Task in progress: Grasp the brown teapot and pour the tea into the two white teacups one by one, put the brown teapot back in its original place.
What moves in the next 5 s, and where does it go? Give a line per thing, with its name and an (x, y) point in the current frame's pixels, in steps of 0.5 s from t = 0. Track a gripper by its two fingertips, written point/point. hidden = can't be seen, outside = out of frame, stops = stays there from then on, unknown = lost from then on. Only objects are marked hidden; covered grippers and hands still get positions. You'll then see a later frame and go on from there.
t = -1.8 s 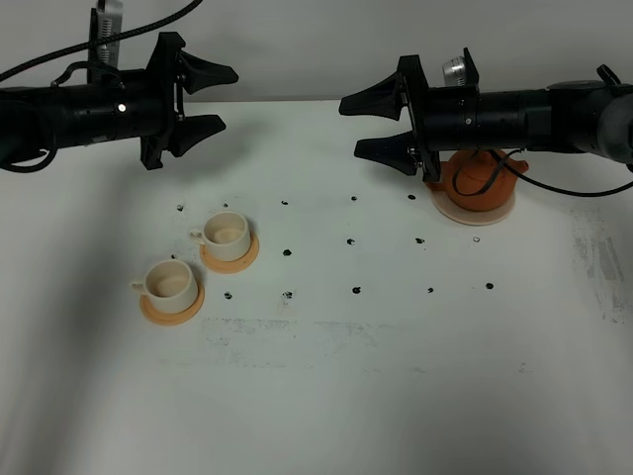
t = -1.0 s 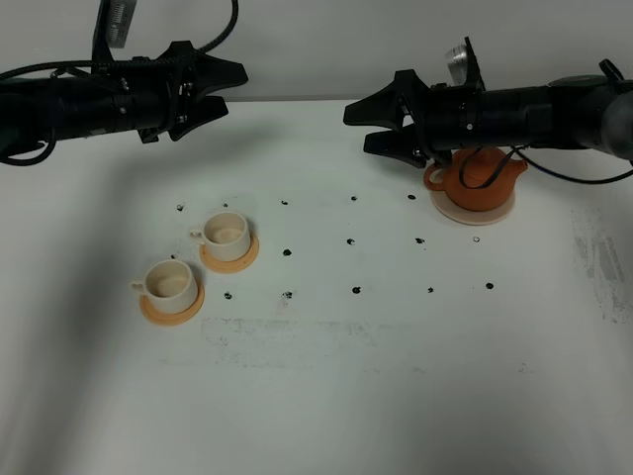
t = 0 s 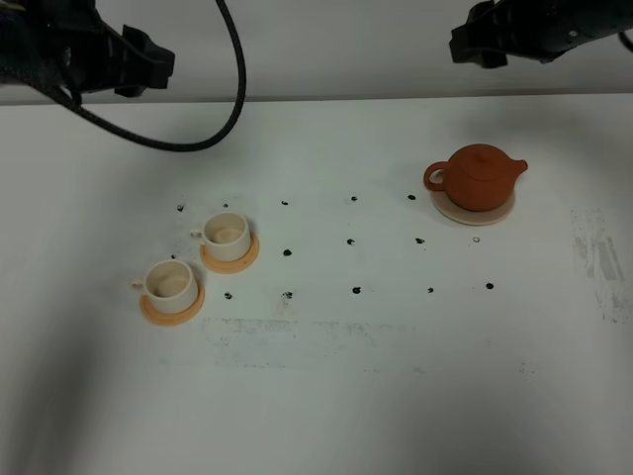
left gripper: (172, 58)/(148, 59) (95, 76)/(42, 59) outside outside outside outside outside outside outside outside outside
right gripper: (471, 20)/(454, 42) outside (568, 97)/(515, 113) (526, 106)/(471, 126) (465, 130)/(411, 155) (432, 155)/(382, 179) (417, 161)/(371, 185) (405, 177)/(362, 201) (384, 178)/(345, 200) (347, 137)/(311, 155) (328, 118)/(294, 134)

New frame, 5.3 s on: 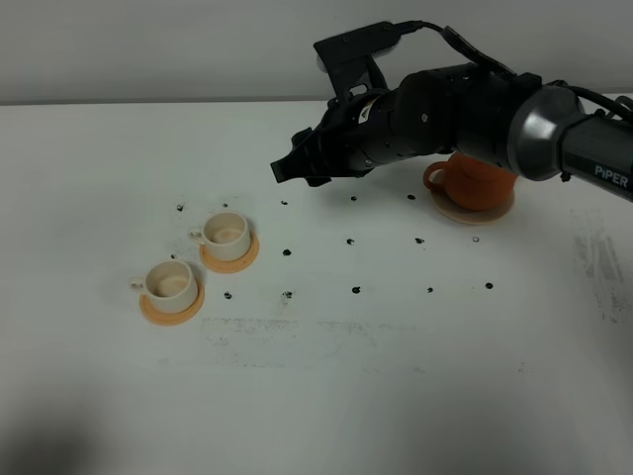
right gripper: (329, 124)/(295, 140) (338, 132)/(304, 148) (374, 121)/(342, 133) (409, 131)/(377, 141) (413, 151)/(381, 161) (417, 160)/(386, 171) (416, 140)/(384, 150) (423, 118)/(390, 126) (431, 136)/(399, 145) (430, 151)/(399, 162) (433, 162)/(403, 173)

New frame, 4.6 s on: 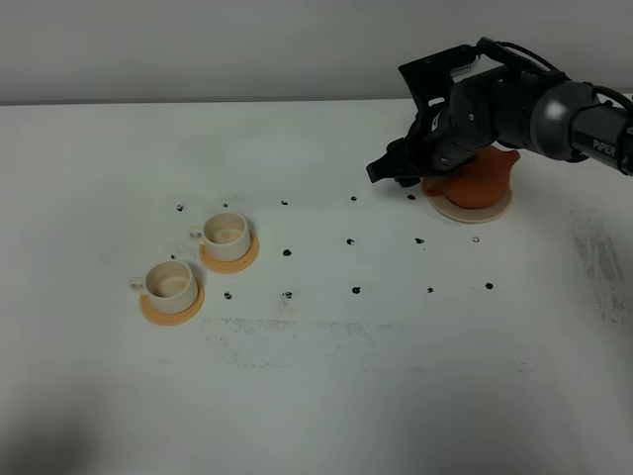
right gripper: (430, 153)/(400, 164) (433, 163)/(403, 174) (436, 172)/(407, 185) (437, 173)/(408, 188) (439, 173)/(411, 188) (437, 174)/(409, 189) (415, 151)/(386, 167) (401, 126)/(368, 141) (414, 152)/(381, 163) (428, 177)/(393, 185) (435, 184)/(400, 192)

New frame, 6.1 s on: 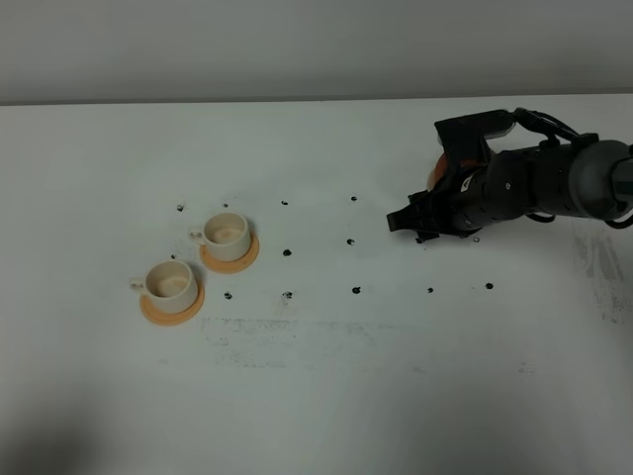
right gripper: (448, 194)/(414, 202) (430, 198)/(396, 206) (480, 125)/(444, 131) (494, 179)/(459, 184) (494, 183)/(460, 188) (489, 192)/(456, 196) (485, 200)/(451, 204) (490, 192)/(455, 197) (486, 197)/(452, 201) (485, 201)/(451, 204) (487, 203)/(453, 207)

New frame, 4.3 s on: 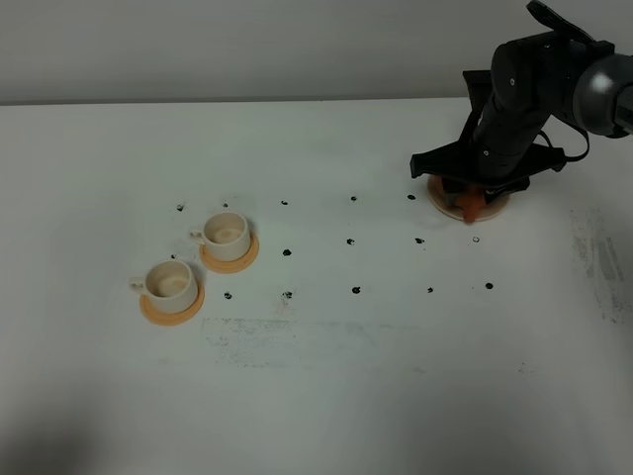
brown teapot: (471, 175) (471, 175) (471, 175) (470, 173) (469, 174) (467, 173) (467, 174) (466, 168) (458, 139) (413, 126) (332, 184)
right gripper: (485, 201)/(450, 204) (486, 201)/(452, 205) (490, 206)/(456, 210) (488, 200)/(458, 203) (480, 199)/(468, 200) (479, 201)/(470, 203) (480, 200)/(471, 202) (485, 193)/(476, 194) (478, 165)/(469, 167) (437, 156)/(428, 159) (362, 205)/(355, 210)

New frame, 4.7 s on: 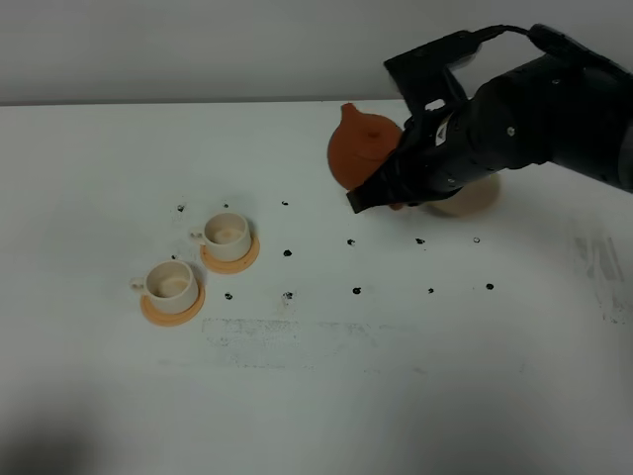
brown teapot: (367, 152) (306, 206) (300, 209) (292, 212) (284, 215) (275, 215) (274, 215) (274, 215) (278, 208) (276, 202) (273, 198)
right gripper: (395, 179)/(387, 183) (339, 224)/(332, 230) (333, 223)/(327, 230) (327, 222)/(322, 229) (320, 221)/(316, 229) (314, 218)/(311, 226) (314, 216)/(312, 224) (315, 214)/(313, 222) (318, 204)/(317, 212) (317, 198)/(316, 206) (315, 193)/(315, 201)

